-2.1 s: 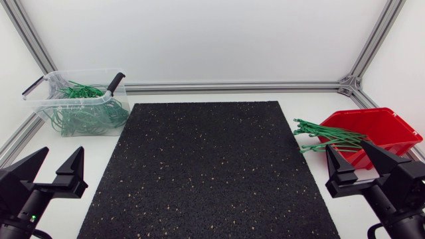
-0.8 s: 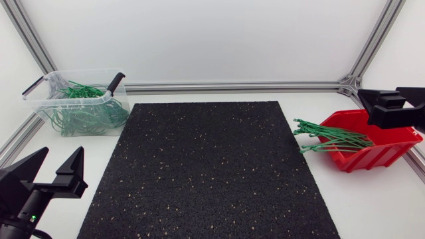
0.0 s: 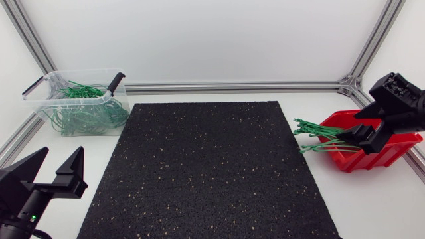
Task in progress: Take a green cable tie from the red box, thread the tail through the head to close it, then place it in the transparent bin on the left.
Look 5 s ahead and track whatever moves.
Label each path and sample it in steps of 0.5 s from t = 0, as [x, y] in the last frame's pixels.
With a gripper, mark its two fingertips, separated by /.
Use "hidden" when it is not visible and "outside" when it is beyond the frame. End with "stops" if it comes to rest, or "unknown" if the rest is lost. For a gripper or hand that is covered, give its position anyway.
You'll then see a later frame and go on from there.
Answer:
robot's right gripper: [333, 138]/[352, 117] [316, 167]/[329, 141] [313, 164]/[324, 139] [310, 158]/[318, 140] [309, 157]/[314, 143] [306, 154]/[311, 141] [309, 147]/[313, 137] [313, 142]/[314, 139] [315, 144]/[315, 144] [322, 136]/[322, 136] [330, 120]/[330, 120]

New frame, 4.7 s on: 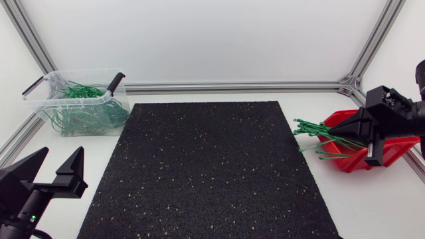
green cable tie: [343, 142] [339, 135] [332, 160] [314, 166] [284, 155] [264, 156] [247, 149] [229, 143] [223, 145] [213, 145] [214, 146]
robot's left gripper: [49, 148]/[87, 148] [49, 148]/[87, 148] [52, 148]/[89, 149] [73, 137]/[102, 136] [107, 109]/[127, 111] [136, 96]/[144, 108] [167, 89]/[171, 97] [189, 82]/[195, 87] [197, 90]/[203, 97] [204, 99]/[210, 105] [204, 90]/[209, 97]
robot's right gripper: [326, 134]/[326, 134] [328, 119]/[328, 119] [316, 121]/[316, 121] [290, 125]/[290, 125] [270, 117]/[270, 117] [237, 112]/[237, 112] [221, 106]/[221, 106] [213, 108]/[213, 108] [211, 106]/[211, 106] [205, 105]/[205, 105] [206, 101]/[206, 101]

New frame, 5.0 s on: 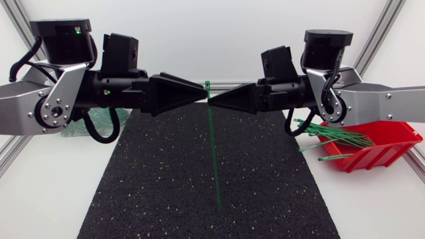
green cable tie: [214, 146] [212, 148] [211, 147] [212, 148] [211, 149] [205, 146] [198, 143] [193, 136] [185, 134] [175, 137] [174, 142]
robot's left gripper: [204, 90]/[209, 97] [206, 93]/[209, 98] [208, 94]/[209, 96] [209, 95]/[210, 96] [210, 99]/[210, 99] [197, 95]/[197, 95] [195, 99]/[195, 99] [195, 83]/[195, 83] [187, 77]/[187, 77] [174, 76]/[174, 76] [177, 90]/[177, 90]
robot's right gripper: [206, 101]/[206, 101] [203, 102]/[203, 102] [203, 102]/[203, 102] [203, 102]/[203, 102] [202, 104]/[202, 104] [213, 112]/[211, 103] [219, 129]/[224, 108] [230, 133]/[240, 107] [230, 121]/[237, 86] [208, 116]/[202, 83] [188, 143]/[176, 123]

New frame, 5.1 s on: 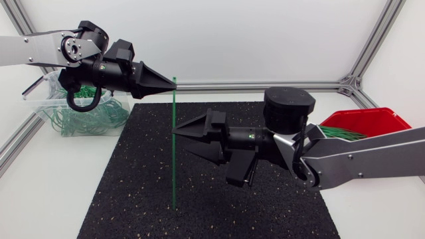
green cable tie: [174, 143] [173, 141] [177, 145] [179, 151] [179, 153] [178, 154] [178, 159] [175, 170] [174, 177] [178, 175] [196, 166]
robot's left gripper: [177, 89]/[177, 89] [176, 84]/[176, 84] [182, 87]/[182, 87] [184, 92]/[184, 92] [186, 92]/[186, 92] [185, 95]/[185, 95] [184, 96]/[184, 96] [178, 116]/[178, 116] [171, 135]/[171, 135] [175, 138]/[175, 138] [195, 116]/[195, 116]
robot's right gripper: [184, 149]/[170, 130] [178, 189]/[164, 179] [177, 196]/[165, 189] [176, 196]/[170, 193] [177, 196]/[174, 194] [174, 205]/[170, 203] [171, 208]/[170, 208] [167, 217]/[167, 217] [167, 217]/[167, 217] [170, 211]/[170, 211] [183, 211]/[183, 211]

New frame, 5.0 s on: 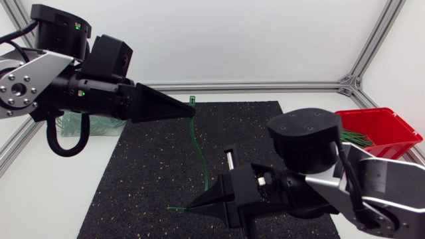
green cable tie: [196, 166] [204, 182] [201, 179] [204, 179] [207, 177] [211, 169] [215, 163] [215, 161] [214, 161] [212, 159] [200, 145]
robot's left gripper: [195, 116]/[195, 116] [200, 117]/[200, 117] [187, 113]/[187, 113] [188, 116]/[188, 116] [189, 121]/[189, 121] [190, 123]/[190, 123] [193, 117]/[193, 117] [193, 116]/[193, 116] [194, 115]/[194, 115] [193, 115]/[194, 115] [191, 108]/[191, 108]
robot's right gripper: [183, 211]/[183, 211] [198, 232]/[198, 232] [193, 194]/[193, 194] [176, 153]/[176, 153] [167, 138]/[167, 138] [181, 127]/[181, 127] [187, 118]/[187, 118] [191, 120]/[191, 120] [191, 123]/[191, 123] [187, 120]/[187, 120] [177, 112]/[177, 112]

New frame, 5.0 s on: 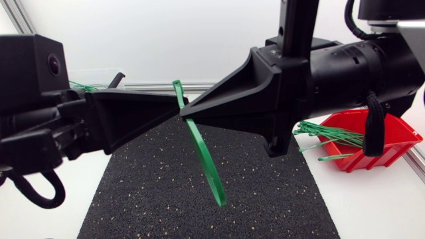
green cable tie: [200, 145] [195, 138] [190, 137] [181, 135] [181, 139] [187, 153] [191, 163] [192, 168] [184, 160] [175, 151] [130, 110]
robot's left gripper: [191, 108]/[191, 108] [189, 109]/[189, 109] [183, 109]/[183, 109] [173, 105]/[173, 105] [180, 113]/[180, 114] [184, 132]/[184, 132] [190, 145]/[190, 145] [191, 151]/[191, 151] [194, 160]/[194, 160] [191, 160]/[191, 160] [129, 107]/[129, 107]
robot's right gripper: [177, 112]/[177, 112] [165, 82]/[165, 82] [162, 90]/[162, 90] [163, 71]/[173, 101] [180, 65]/[187, 94] [175, 89]/[183, 109] [180, 114]/[188, 128] [181, 132]/[185, 139] [182, 135]/[182, 135] [180, 131]/[181, 131] [195, 135]/[217, 137]

